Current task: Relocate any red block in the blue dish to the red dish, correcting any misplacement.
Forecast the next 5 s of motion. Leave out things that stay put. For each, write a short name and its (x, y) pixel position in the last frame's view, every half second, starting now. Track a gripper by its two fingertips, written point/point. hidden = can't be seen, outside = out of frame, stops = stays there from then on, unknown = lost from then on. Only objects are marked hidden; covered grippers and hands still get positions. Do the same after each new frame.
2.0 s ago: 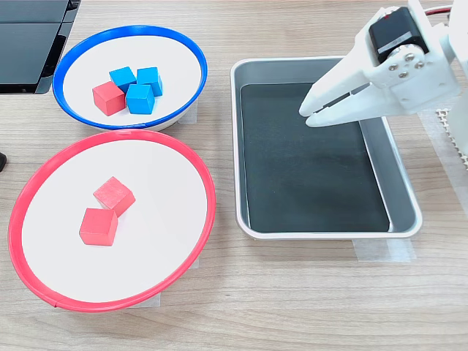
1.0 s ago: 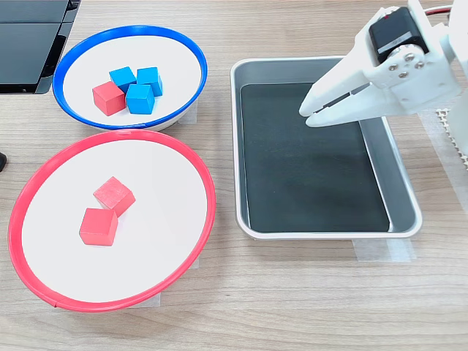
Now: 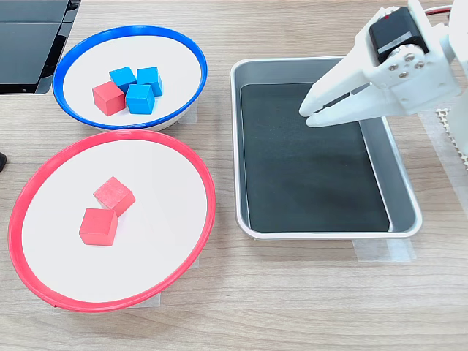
blue block: (140, 99) (140, 99) (140, 99) (140, 99) (140, 99) (140, 99) (141, 99) (142, 99) (145, 99) (152, 98) (153, 98)
gripper: (312, 116)/(312, 116) (307, 97)/(307, 96) (229, 32)/(224, 26) (147, 38)/(143, 33) (128, 68)/(123, 63) (125, 98)/(115, 87) (114, 106)/(101, 90) (113, 100)/(100, 81) (114, 103)/(104, 87) (124, 113)/(115, 98) (118, 111)/(115, 105)

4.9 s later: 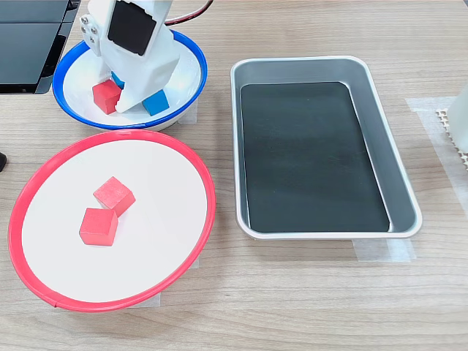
red block: (107, 97) (96, 81) (73, 82) (113, 154) (134, 195) (144, 216) (128, 224) stops
gripper: (118, 111)/(112, 101) (118, 106)/(118, 105) (69, 95)/(68, 94) (131, 172)/(130, 172) (144, 203)/(142, 203) (157, 219)/(153, 219) (141, 223)/(113, 224) (133, 112)/(132, 112) (272, 85)/(272, 85) (306, 119)/(306, 119) (307, 121)/(306, 121)

